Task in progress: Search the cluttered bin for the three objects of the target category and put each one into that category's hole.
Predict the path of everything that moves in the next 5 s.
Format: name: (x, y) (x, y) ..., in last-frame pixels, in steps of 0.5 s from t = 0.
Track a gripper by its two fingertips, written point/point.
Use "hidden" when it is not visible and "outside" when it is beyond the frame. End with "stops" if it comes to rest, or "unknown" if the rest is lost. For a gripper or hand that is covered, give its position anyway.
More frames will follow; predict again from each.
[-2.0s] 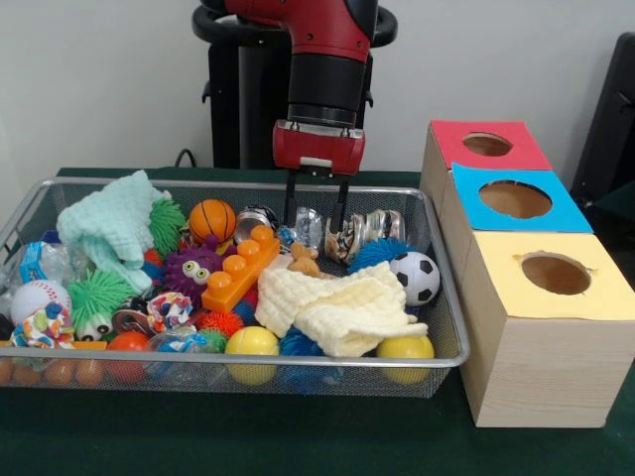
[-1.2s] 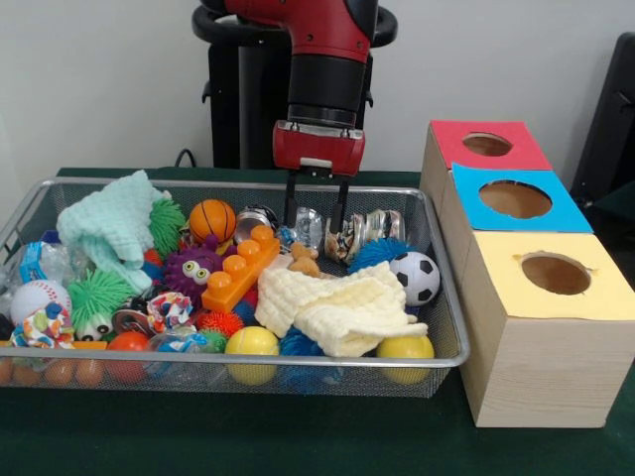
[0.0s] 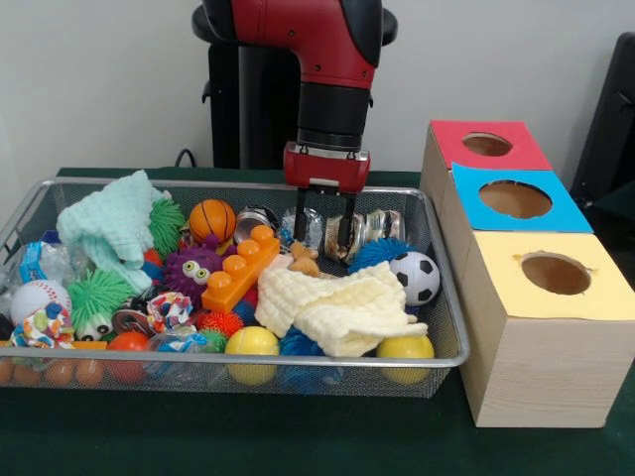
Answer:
small tan plush animal: (305, 264) (305, 264) (304, 266) (301, 267) (299, 266) (298, 264) (300, 264) (303, 264) (310, 256) (338, 231) (370, 203)
gripper: (336, 240)/(304, 237) (335, 241)/(302, 238) (331, 249)/(298, 246) (323, 259)/(291, 255) (316, 260)/(284, 255) (312, 264)/(280, 259) (309, 270)/(279, 265) (299, 269)/(291, 268) (305, 263)/(297, 261) (333, 234)/(325, 233) (369, 208)/(360, 207)

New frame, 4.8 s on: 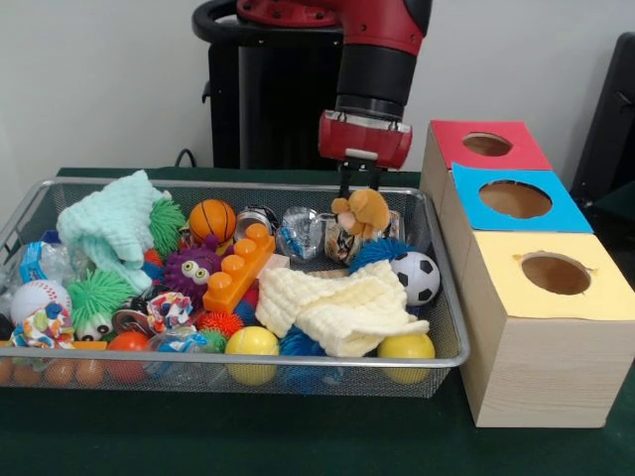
small tan plush animal: (362, 213) (390, 179) (414, 136) (458, 103) (500, 83) (503, 89) (480, 109) (472, 124) (482, 128) (490, 132) (497, 136)
gripper: (350, 223)/(341, 221) (378, 194)/(370, 193) (399, 151)/(390, 149) (426, 119)/(417, 117) (481, 92)/(472, 91) (503, 90)/(495, 89) (470, 109)/(463, 108) (455, 128)/(448, 127) (469, 131)/(462, 130) (476, 135)/(469, 134) (486, 141)/(479, 140)

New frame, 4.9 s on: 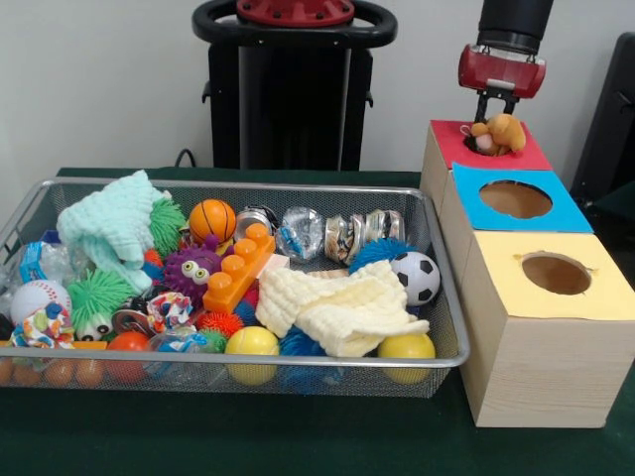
gripper: (486, 142)/(479, 141) (494, 148)/(470, 144) (494, 150)/(468, 145) (495, 150)/(468, 145) (488, 145)/(481, 144) (482, 145)/(476, 144) (494, 142)/(467, 138) (493, 142)/(465, 138) (480, 139)/(474, 138) (481, 134)/(475, 133) (476, 132)/(470, 131)

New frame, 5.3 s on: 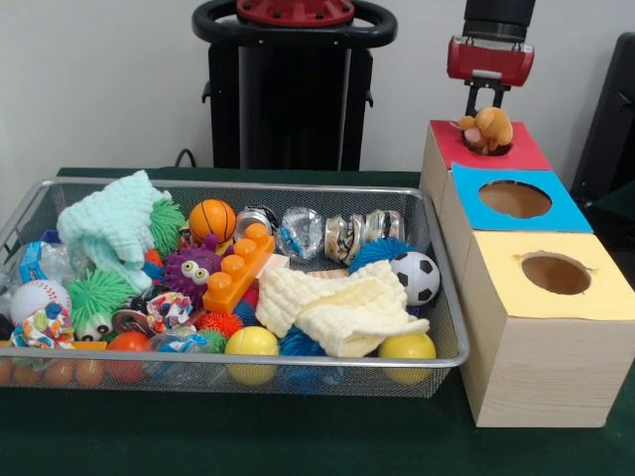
gripper: (477, 132)/(471, 131) (477, 132)/(471, 131) (487, 133)/(459, 129) (484, 129)/(453, 125) (480, 121)/(450, 116) (477, 104)/(477, 104) (486, 103)/(486, 103) (476, 114)/(476, 114) (472, 118)/(472, 118) stops

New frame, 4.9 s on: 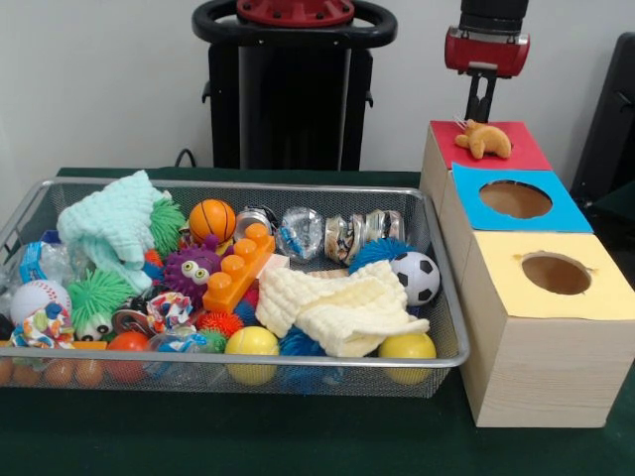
gripper: (472, 118)/(472, 118) (475, 118)/(475, 118) (482, 120)/(482, 120) (496, 125)/(496, 125) (514, 115)/(514, 115) (526, 103)/(526, 103) (529, 102)/(529, 102) (492, 110)/(492, 110) (464, 129)/(464, 129) (471, 140)/(471, 140) (488, 138)/(488, 138)

